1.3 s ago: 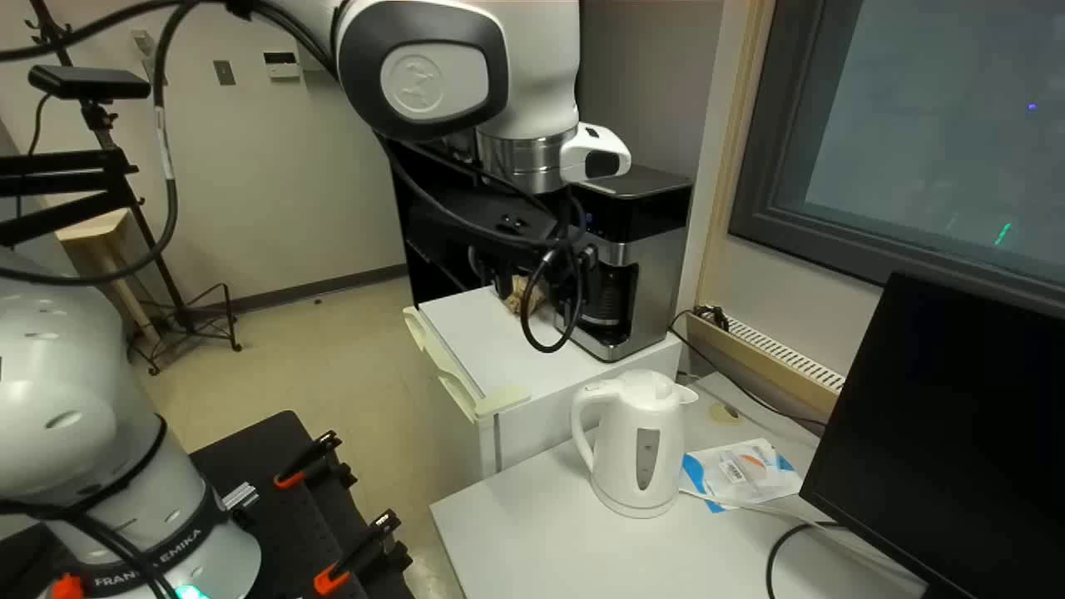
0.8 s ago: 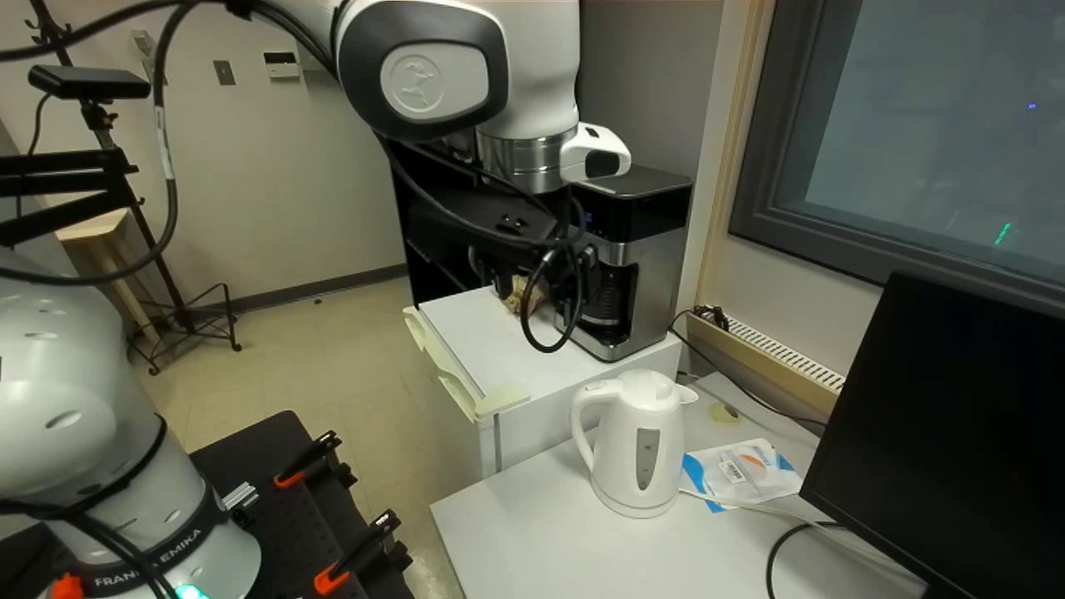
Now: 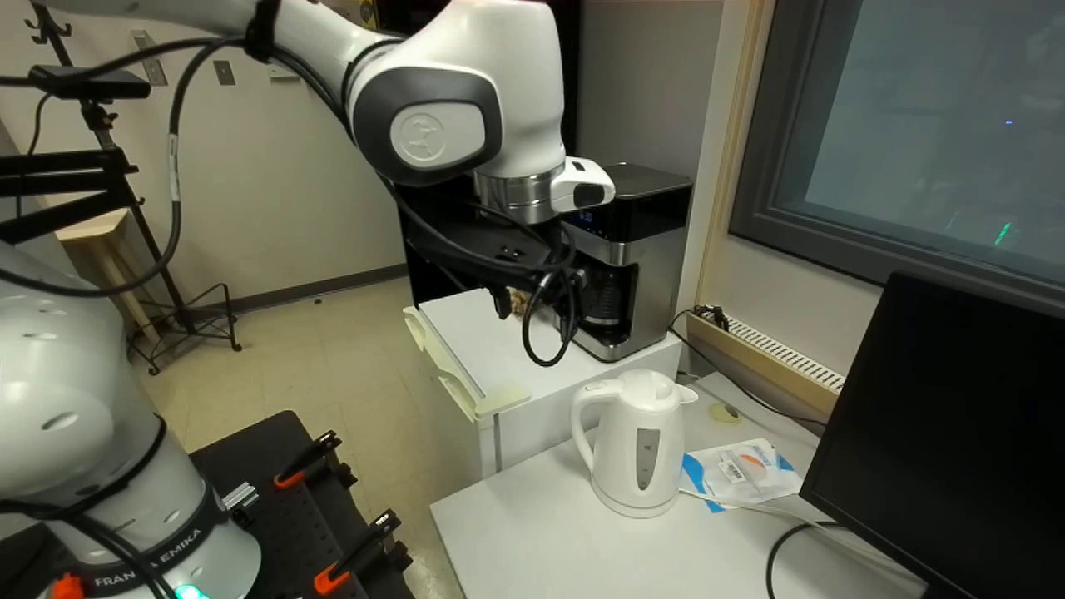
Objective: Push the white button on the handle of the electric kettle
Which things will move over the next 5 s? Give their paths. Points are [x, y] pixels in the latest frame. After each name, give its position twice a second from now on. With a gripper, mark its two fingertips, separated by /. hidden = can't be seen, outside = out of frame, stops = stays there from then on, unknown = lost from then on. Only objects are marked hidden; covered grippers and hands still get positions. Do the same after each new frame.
gripper: [569, 338]/[511, 319] [569, 360]/[530, 350] [566, 381]/[559, 379] [574, 390]/[571, 390] [587, 387]/[585, 387] [596, 384]/[594, 383] [601, 383]/[600, 383] [604, 383]/[602, 383] [605, 386]/[604, 385] [606, 386]/[605, 386] [609, 373]/[607, 373]

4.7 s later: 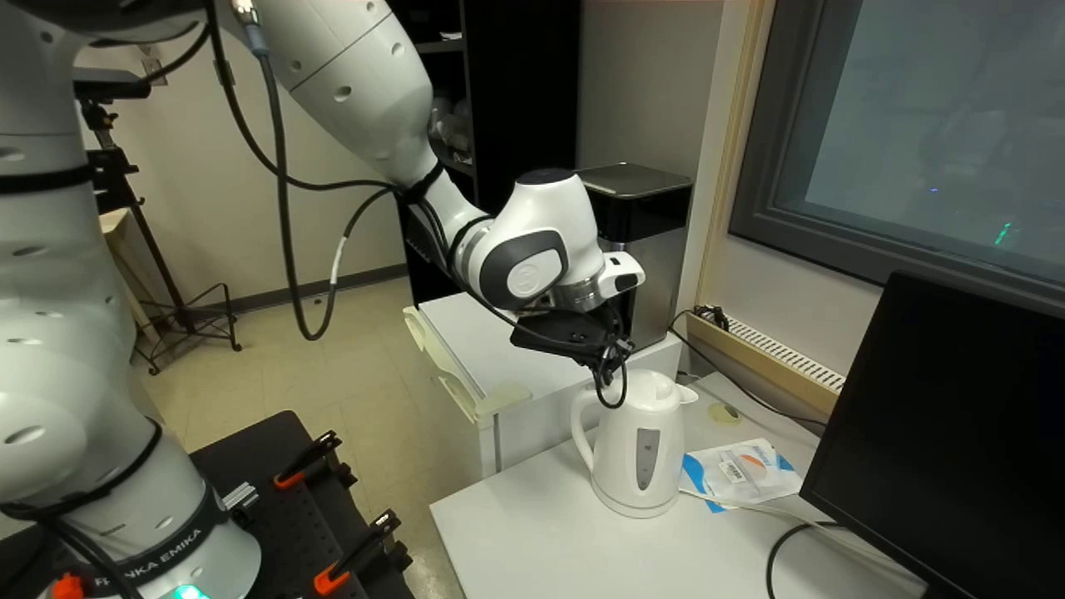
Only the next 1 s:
gripper: [607, 384]/[606, 384] [606, 366]/[605, 365] [590, 368]/[589, 367]

